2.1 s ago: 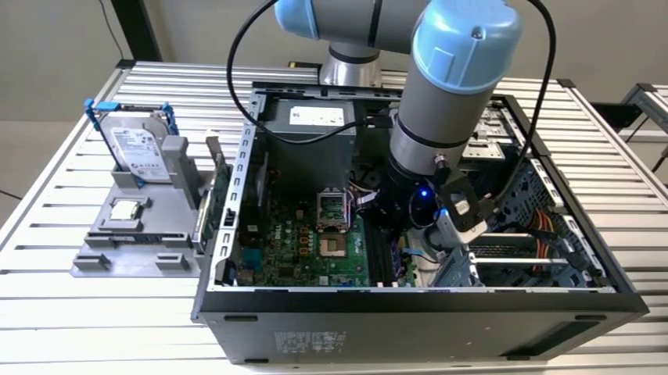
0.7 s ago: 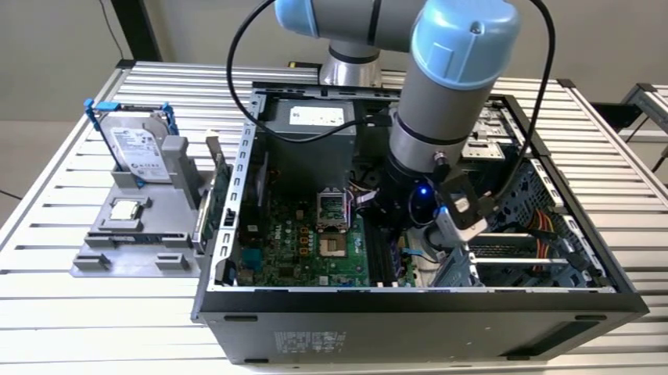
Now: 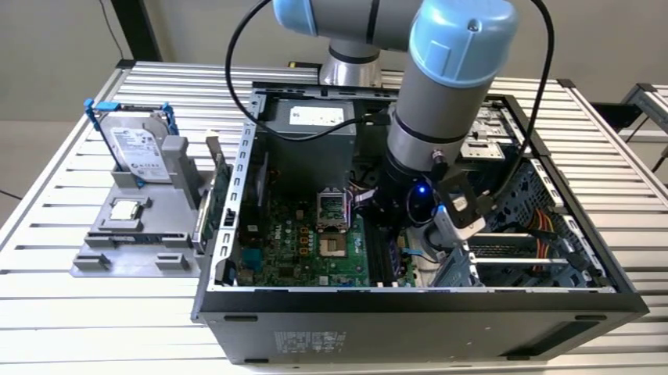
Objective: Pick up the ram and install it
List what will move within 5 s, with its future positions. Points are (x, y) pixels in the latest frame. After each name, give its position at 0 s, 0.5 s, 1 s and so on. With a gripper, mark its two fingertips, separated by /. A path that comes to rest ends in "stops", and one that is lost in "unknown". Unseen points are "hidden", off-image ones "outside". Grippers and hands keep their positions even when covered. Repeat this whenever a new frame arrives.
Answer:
gripper: (390, 237)/(390, 237) (390, 236)/(390, 236) (390, 236)/(390, 236) (390, 237)/(390, 237) (389, 237)/(389, 237) (389, 237)/(389, 237) (419, 233)/(363, 232) (420, 231)/(363, 230) (422, 226)/(364, 225) (424, 222)/(365, 220) (425, 219)/(366, 218)

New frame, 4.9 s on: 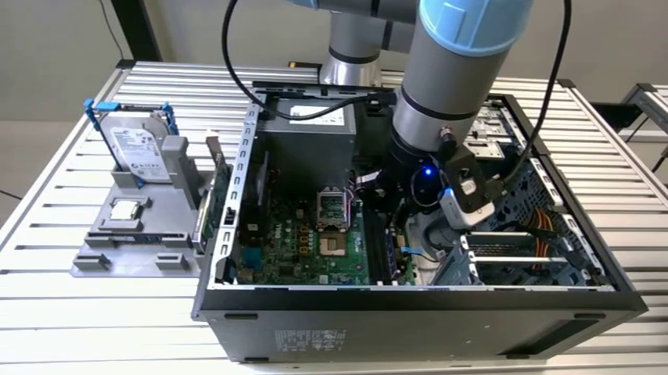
gripper: (425, 219)/(365, 218) (393, 223)/(393, 223) stops

